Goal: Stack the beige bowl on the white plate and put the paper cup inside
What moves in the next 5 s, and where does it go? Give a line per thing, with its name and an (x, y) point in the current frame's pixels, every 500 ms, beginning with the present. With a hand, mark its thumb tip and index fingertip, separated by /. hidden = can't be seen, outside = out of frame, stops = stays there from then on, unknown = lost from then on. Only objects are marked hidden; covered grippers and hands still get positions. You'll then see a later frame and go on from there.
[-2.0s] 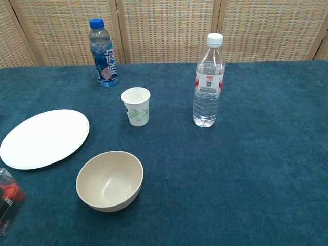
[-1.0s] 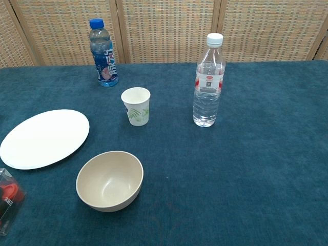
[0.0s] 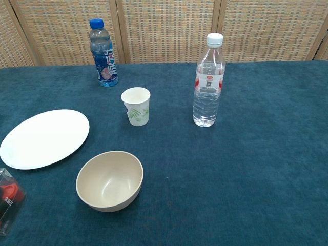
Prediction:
beige bowl: (110, 181) (110, 181) (110, 181) (110, 181) (110, 181) (112, 180) (105, 161) (88, 131) (37, 99) (34, 114) (36, 121)
left robot hand: outside (5, 152)/(17, 108) (28, 178)/(62, 143) (52, 191)/(80, 165) (64, 196)/(86, 176) (79, 194)/(91, 183) (89, 184)/(87, 183) (67, 153)/(66, 149) (19, 117)/(16, 114) (18, 128)/(16, 125) (21, 136)/(20, 132)

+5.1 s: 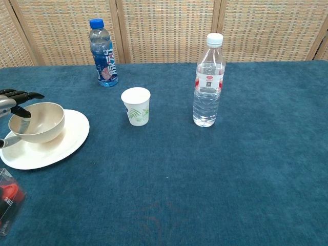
white paper cup with floral print: (136, 106) (136, 106) (136, 106) (136, 106) (136, 106) (136, 106) (133, 101) (126, 92) (98, 75) (29, 59) (13, 87)
left robot hand: (22, 137)/(21, 133) (20, 145)/(41, 117) (18, 124)/(47, 83) (53, 103)/(81, 67) (94, 104)/(114, 80) (116, 107)/(128, 92) (120, 108)/(127, 99) (120, 106)/(121, 101) (92, 90)/(92, 85) (22, 76)/(19, 68) (4, 101)/(3, 95)

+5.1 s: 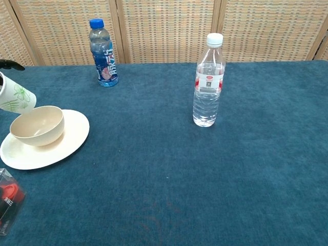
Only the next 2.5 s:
white paper cup with floral print: (9, 93) (20, 108) (27, 115) (32, 118) (35, 120) (35, 120)
left robot hand: (0, 107)/(0, 100) (11, 120)/(9, 114) (20, 127)/(18, 121) (24, 126)/(29, 116) (25, 122)/(44, 105) (11, 72)/(36, 11)

